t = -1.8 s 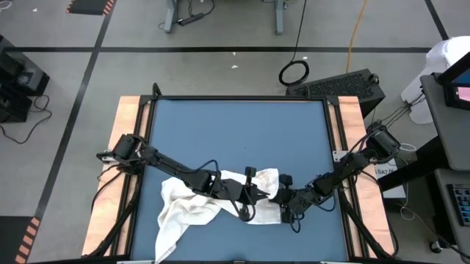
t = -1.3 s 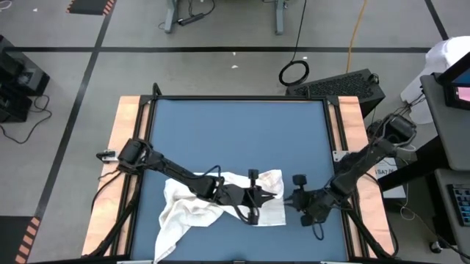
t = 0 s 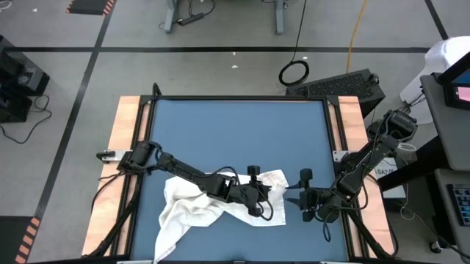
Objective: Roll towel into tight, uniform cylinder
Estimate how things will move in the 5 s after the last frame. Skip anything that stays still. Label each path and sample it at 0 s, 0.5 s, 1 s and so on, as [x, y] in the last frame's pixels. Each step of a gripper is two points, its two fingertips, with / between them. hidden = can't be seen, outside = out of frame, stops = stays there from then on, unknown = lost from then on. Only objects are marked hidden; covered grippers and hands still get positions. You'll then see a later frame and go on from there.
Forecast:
robot's left gripper: [271, 188]/[271, 188] [270, 193]/[270, 193] [271, 192]/[271, 192] [271, 193]/[271, 194] [270, 197]/[270, 198] [266, 194]/[266, 195] [250, 195]/[251, 197] [264, 200]/[264, 201] [267, 200]/[267, 202] [264, 194]/[265, 201] [216, 180]/[219, 186]
robot's right gripper: [286, 198]/[285, 189] [282, 206]/[281, 196] [272, 199]/[272, 191] [270, 193]/[270, 191] [270, 200]/[269, 191] [271, 196]/[271, 195] [274, 198]/[274, 197] [270, 200]/[269, 189] [268, 200]/[267, 191] [270, 200]/[270, 199] [276, 205]/[276, 205]

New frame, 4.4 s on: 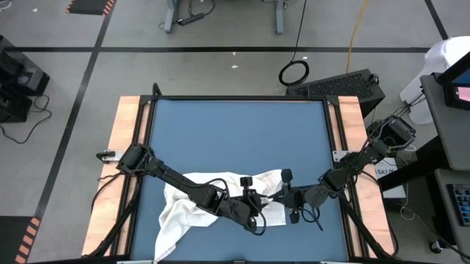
white towel: [214, 202] [215, 202] [216, 202] [220, 197] [226, 191] [227, 185] stops
robot's left gripper: [268, 196]/[268, 203] [225, 182]/[228, 188] [210, 183]/[212, 188] [218, 163]/[218, 163] [232, 150]/[232, 150] [230, 151]/[231, 153] [256, 170]/[261, 183] [274, 199]/[279, 213] [273, 200]/[279, 213] [273, 200]/[279, 213] [273, 217]/[278, 231]
robot's right gripper: [268, 199]/[268, 199] [275, 204]/[275, 204] [279, 207]/[279, 207] [285, 212]/[285, 212] [293, 219]/[293, 218] [285, 202]/[285, 202] [282, 200]/[282, 200] stops

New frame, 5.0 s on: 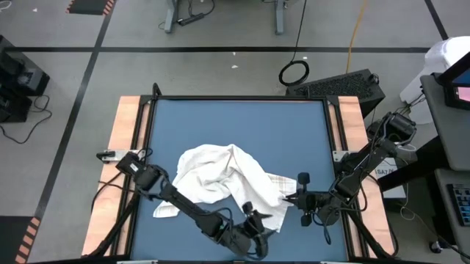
robot's left gripper: [273, 217]/[278, 231] [277, 219]/[279, 228] [276, 221]/[277, 224] [271, 226]/[272, 229] [269, 221]/[270, 224] [272, 229]/[272, 232] [274, 237]/[274, 240] [282, 235]/[282, 239] [284, 212]/[287, 224] [287, 209]/[289, 222] [287, 213]/[287, 220]
robot's right gripper: [282, 199]/[282, 198] [282, 199]/[282, 198] [283, 199]/[283, 199] [285, 197]/[285, 197] [286, 196]/[286, 195] [288, 204]/[288, 204] [285, 212]/[285, 211] [285, 214]/[285, 213] [287, 217]/[287, 216] [284, 220]/[284, 220] [284, 221]/[284, 221]

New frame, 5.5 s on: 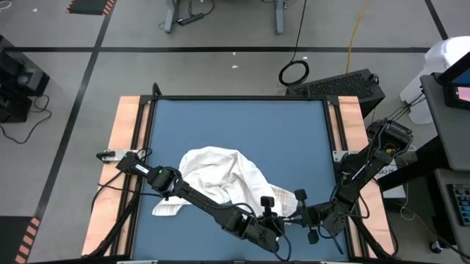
robot's left gripper: [286, 218]/[286, 218] [281, 214]/[281, 214] [278, 206]/[278, 207] [274, 203]/[274, 204] [275, 200]/[275, 200] [277, 198]/[277, 199] [276, 211]/[276, 211] [273, 216]/[273, 216] [274, 208]/[274, 208] [270, 219]/[271, 219] [273, 217]/[273, 217]
robot's right gripper: [285, 222]/[284, 221] [287, 225]/[284, 216] [299, 238]/[297, 231] [292, 222]/[291, 217] [291, 209]/[290, 202] [286, 203]/[286, 201] [283, 203]/[283, 203] [286, 204]/[286, 204] [290, 209]/[289, 201] [290, 212]/[290, 200] [292, 208]/[292, 198]

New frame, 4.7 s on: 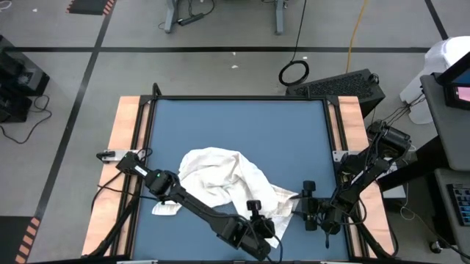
robot's left gripper: [271, 219]/[271, 219] [274, 211]/[274, 212] [273, 211]/[273, 212] [271, 213]/[271, 214] [277, 215]/[277, 216] [286, 205]/[286, 206] [284, 212]/[284, 213] [283, 213]/[283, 214] [289, 200]/[290, 201] [290, 198]/[290, 199] [282, 203]/[282, 204]
robot's right gripper: [290, 211]/[290, 200] [293, 205]/[293, 196] [293, 208]/[293, 199] [295, 211]/[294, 201] [298, 213]/[296, 205] [298, 210]/[297, 202] [300, 210]/[300, 208] [302, 208]/[301, 199] [303, 210]/[301, 201] [303, 206]/[302, 197] [306, 194]/[306, 186]

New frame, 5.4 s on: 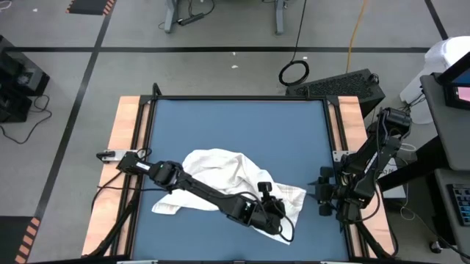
robot's left gripper: [282, 199]/[283, 200] [283, 199]/[283, 200] [286, 197]/[286, 198] [286, 198]/[286, 199] [285, 198]/[285, 199] [285, 198]/[286, 198] [285, 203]/[285, 204] [284, 211]/[284, 211] [286, 221]/[286, 222] [285, 225]/[285, 228] [288, 234]/[287, 245]
robot's right gripper: [308, 194]/[308, 185] [304, 192]/[305, 184] [305, 189]/[306, 183] [307, 192]/[308, 188] [307, 194]/[307, 191] [300, 191]/[300, 191] stops

